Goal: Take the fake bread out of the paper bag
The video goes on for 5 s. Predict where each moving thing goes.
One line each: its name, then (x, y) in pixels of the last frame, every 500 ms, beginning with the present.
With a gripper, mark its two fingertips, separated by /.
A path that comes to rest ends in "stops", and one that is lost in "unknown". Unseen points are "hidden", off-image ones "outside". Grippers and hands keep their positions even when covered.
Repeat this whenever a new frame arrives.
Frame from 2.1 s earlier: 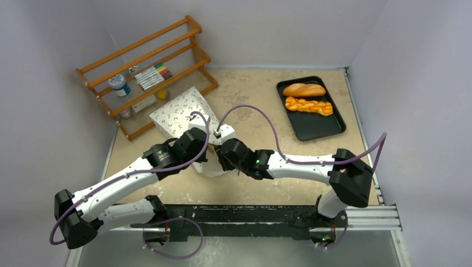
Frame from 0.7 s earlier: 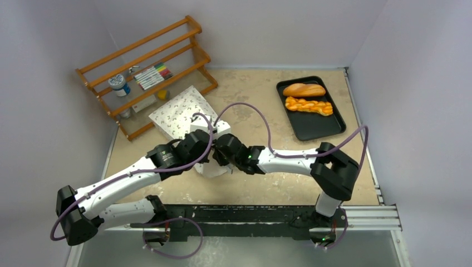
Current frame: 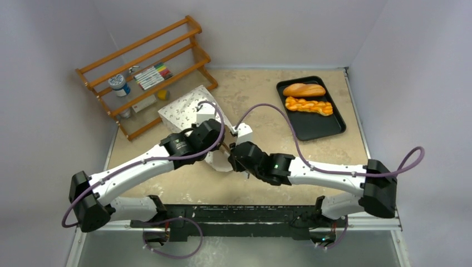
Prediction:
white patterned paper bag: (198, 126) (201, 122) (208, 119) (209, 117) (208, 117) (207, 116) (207, 115) (207, 116) (207, 118) (201, 120) (198, 121)
orange oval bread: hidden hidden (238, 132) (246, 125) (248, 124) (247, 119) (246, 114) (253, 118) (266, 126) (270, 128) (270, 129)
metal tongs: (232, 156) (243, 161) (257, 166) (265, 162) (269, 160) (269, 154) (269, 147) (272, 145) (274, 151) (270, 168) (256, 179)
small round bun: hidden hidden hidden hidden hidden hidden hidden hidden (236, 131) (228, 134) (223, 136)
robot's left gripper: (211, 138)/(212, 138) (222, 129)/(223, 129) (220, 119)/(221, 119) (216, 122)/(217, 122) (215, 123)/(216, 123) (212, 118)/(213, 118) (213, 117)/(214, 117) (212, 117)/(213, 117) (210, 117)/(210, 116) (201, 120)/(202, 120) (200, 122)/(200, 121)
robot's right gripper: (231, 158)/(234, 156) (243, 167)/(247, 165) (259, 170)/(263, 169) (267, 163)/(271, 163) (269, 162)/(274, 163) (267, 153)/(272, 153) (270, 149)/(275, 149) (274, 135)/(279, 135) (272, 153)/(280, 154) (269, 152)/(281, 154) (262, 148)/(277, 148)

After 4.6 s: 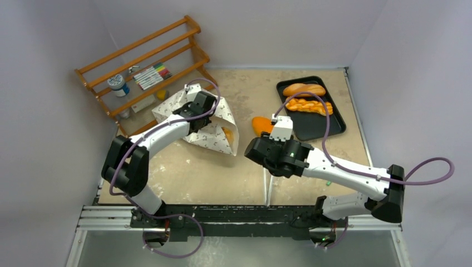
white patterned paper bag: (199, 120) (198, 121) (196, 120) (195, 120) (195, 120) (195, 120) (192, 118) (187, 114) (180, 111) stops
metal tongs: (268, 174) (252, 181) (246, 184) (246, 184) (246, 185) (249, 186) (250, 176) (249, 163) (243, 155) stops
small round bun: (224, 135) (223, 136) (220, 135) (219, 135) (219, 135) (219, 135) (215, 131) (208, 126) (197, 123) stops
robot's left gripper: (200, 120)/(200, 120) (200, 121)/(200, 121) (197, 120)/(198, 120) (196, 121)/(197, 121) (196, 122)/(196, 121) (196, 121)/(196, 121) (196, 122)/(196, 121) (188, 116)/(188, 116) (179, 116)/(179, 116) stops
robot's right gripper: (265, 150)/(279, 151) (259, 149)/(275, 150) (244, 166)/(260, 164) (242, 177)/(257, 174) (246, 180)/(256, 178) (253, 178)/(253, 178) (259, 174)/(259, 174) (254, 154)/(254, 154) (244, 146)/(244, 146) (234, 143)/(247, 140) (232, 130)/(251, 127)

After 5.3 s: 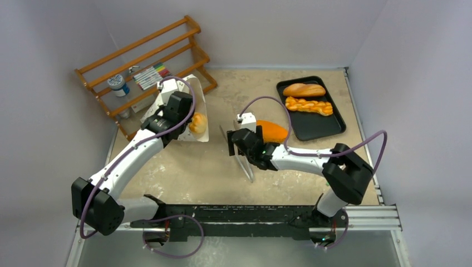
metal tongs: (240, 153) (240, 152) (240, 152) (240, 152) (243, 156) (251, 164) (266, 157) (280, 156) (284, 163) (282, 164) (282, 157)
robot's right gripper: (232, 144)/(251, 140) (231, 152)/(249, 147) (235, 153)/(245, 150) (235, 158)/(242, 156) (238, 158)/(246, 159) (246, 164)/(252, 167) (255, 147)/(260, 151) (277, 153)/(281, 160) (281, 162)/(285, 169) (277, 161)/(282, 168) (277, 154)/(282, 162)

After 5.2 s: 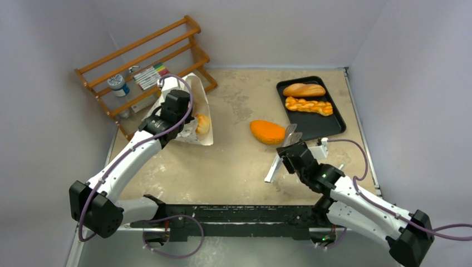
orange oval bread: (269, 132) (269, 132) (269, 132) (270, 132) (272, 131) (281, 115) (296, 115) (308, 114) (304, 118) stops
metal tongs: (282, 153) (281, 151) (280, 149) (279, 148) (279, 147) (287, 133) (296, 131) (305, 130) (301, 135) stops
robot's right gripper: (278, 149)/(283, 157) (277, 147)/(282, 155) (277, 145)/(282, 153) (274, 145)/(278, 151) (277, 147)/(277, 148) (283, 132)/(284, 134) (296, 129)/(297, 132) (303, 128)/(304, 131) (298, 132)/(299, 136) (297, 131)/(298, 139) (297, 131)/(299, 141)

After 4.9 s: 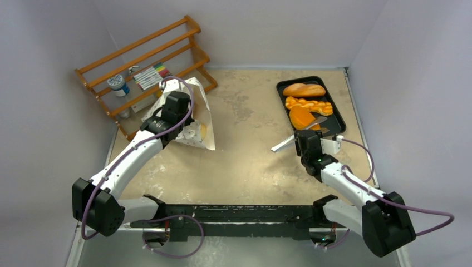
metal tongs: (301, 136) (301, 136) (297, 143) (296, 143) (296, 144) (297, 145) (281, 150) (251, 143) (242, 151) stops
robot's right gripper: (297, 131)/(298, 141) (297, 132)/(299, 141) (298, 132)/(300, 142) (293, 136)/(296, 146) (290, 141)/(292, 147) (290, 141)/(290, 142) (275, 147)/(275, 147) (244, 143)/(244, 143) (233, 157)/(238, 155) (231, 141)/(244, 139) (265, 100)/(275, 102)

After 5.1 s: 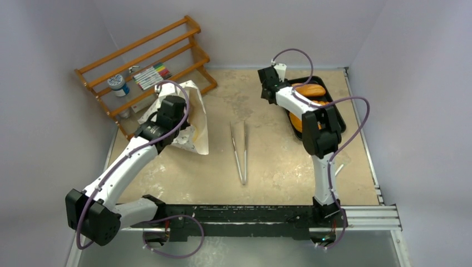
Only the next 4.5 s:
orange oval bread: (305, 120) (305, 120) (305, 120) (302, 121) (294, 123) (283, 125) stops
black tray: (311, 108) (311, 108) (311, 108) (310, 108) (298, 109) (278, 110) (273, 110) stops
golden baguette loaf: (304, 90) (304, 90) (304, 90) (303, 91) (289, 93) (265, 96) (260, 97) stops
braided bread: (309, 106) (309, 106) (309, 106) (307, 107) (295, 108) (277, 109) (272, 109) stops
robot's right gripper: (269, 95)/(279, 97) (279, 90)/(288, 91) (276, 93)/(283, 93) (279, 93)/(279, 93) (252, 101)/(253, 100) (239, 113)/(242, 110) (241, 94)/(249, 90) (244, 123)/(244, 123) (256, 149)/(256, 149) (269, 142)/(269, 142)

